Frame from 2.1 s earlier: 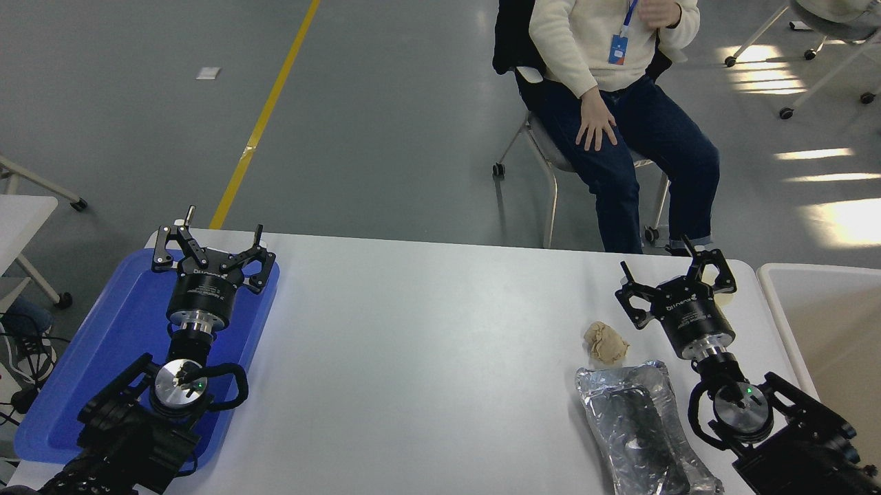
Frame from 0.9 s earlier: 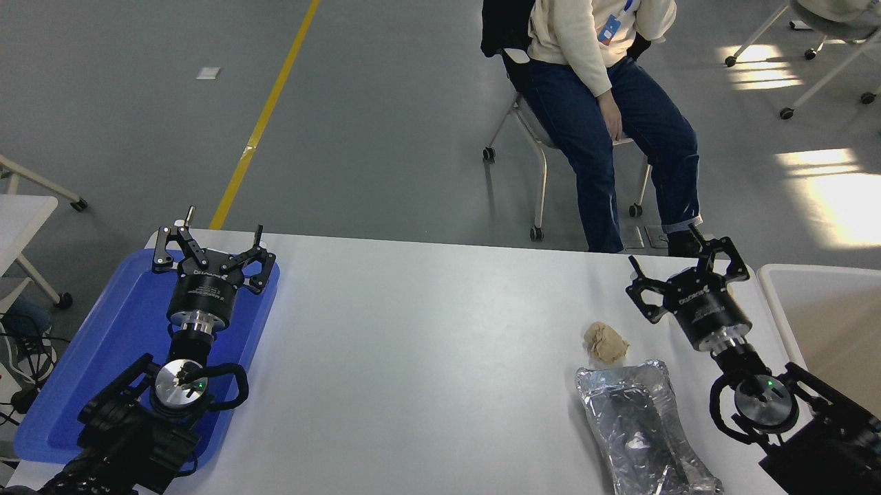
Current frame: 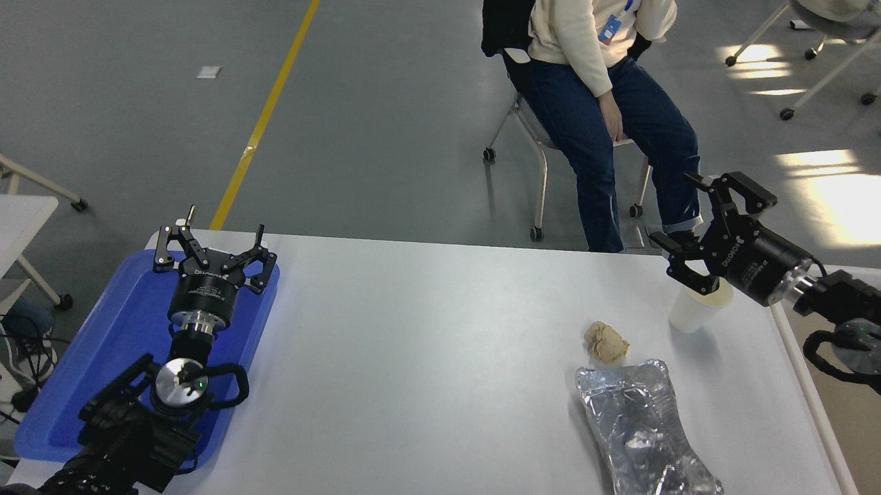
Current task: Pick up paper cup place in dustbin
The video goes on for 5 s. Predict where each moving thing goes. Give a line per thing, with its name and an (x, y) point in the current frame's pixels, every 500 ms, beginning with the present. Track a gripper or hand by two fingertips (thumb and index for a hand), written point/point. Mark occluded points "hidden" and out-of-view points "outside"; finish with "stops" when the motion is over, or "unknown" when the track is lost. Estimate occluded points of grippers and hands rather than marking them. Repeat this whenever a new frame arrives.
robot's right gripper: (676, 178)/(653, 235) (653, 224)/(668, 272) (648, 275)/(685, 307) (658, 322)/(712, 333) (647, 338)/(707, 337) (604, 327)/(670, 325) (608, 312)/(678, 313) (675, 313)/(743, 313) (690, 269)/(751, 271) (699, 250)/(756, 250) (707, 264)/(763, 264)

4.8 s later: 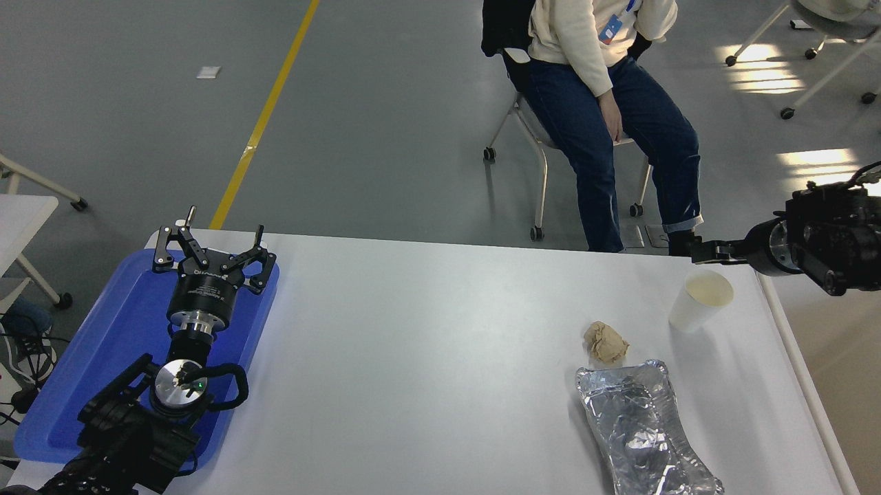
white paper cup: (701, 302) (701, 302) (699, 301) (696, 301) (693, 286) (682, 249) (685, 224) (698, 199) (745, 193) (849, 206) hidden
human hand on the left: (619, 129)/(615, 142) (619, 129)/(615, 142) (619, 129)/(615, 142) (619, 129)/(615, 142) (619, 129)/(615, 142) (610, 125)/(605, 138) (549, 100)/(541, 113) (511, 85)/(501, 96) (541, 92)/(531, 105) (557, 121)/(548, 134) (556, 113)/(548, 127)
robot's right gripper: (704, 259)/(760, 260) (707, 280)/(763, 280) (715, 295)/(733, 295) (724, 298)/(724, 298) (713, 281)/(713, 281) (701, 237)/(701, 237) (692, 212)/(692, 212) (723, 183)/(723, 183) (768, 175)/(768, 175) outside outside

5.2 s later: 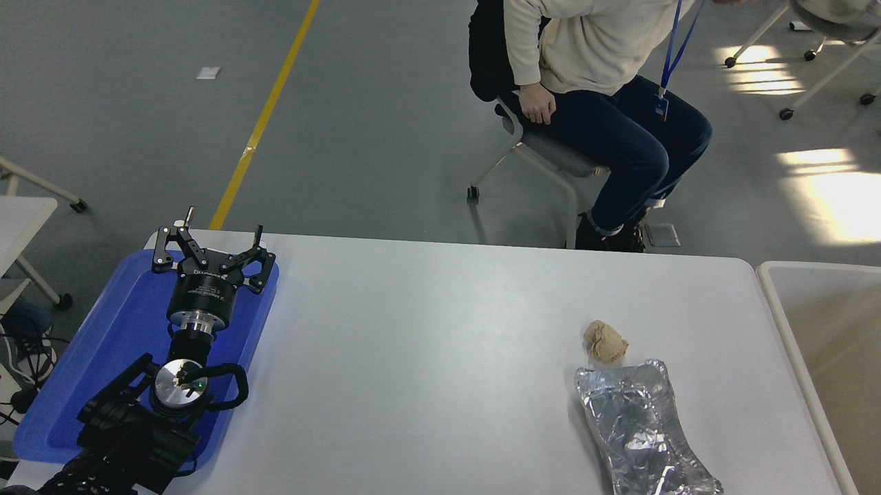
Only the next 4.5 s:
human hand on the left: (555, 109)/(548, 122) (545, 84)/(538, 98) (536, 62)/(529, 75) (529, 49)/(524, 62) (541, 51)/(536, 64) (558, 52)/(552, 65) (570, 58)/(564, 71) stops
human hand on the right: outside (635, 32)/(638, 40) (625, 19)/(628, 27) outside (644, 21)/(650, 30) (658, 27)/(662, 37) (681, 40)/(685, 51) (697, 52)/(701, 63) stops
robot's right gripper: outside outside outside outside (860, 289)/outside (792, 222)/(854, 230) (698, 249)/(752, 249) (647, 296)/(700, 284) (635, 325)/(687, 300) (590, 313)/(652, 309)

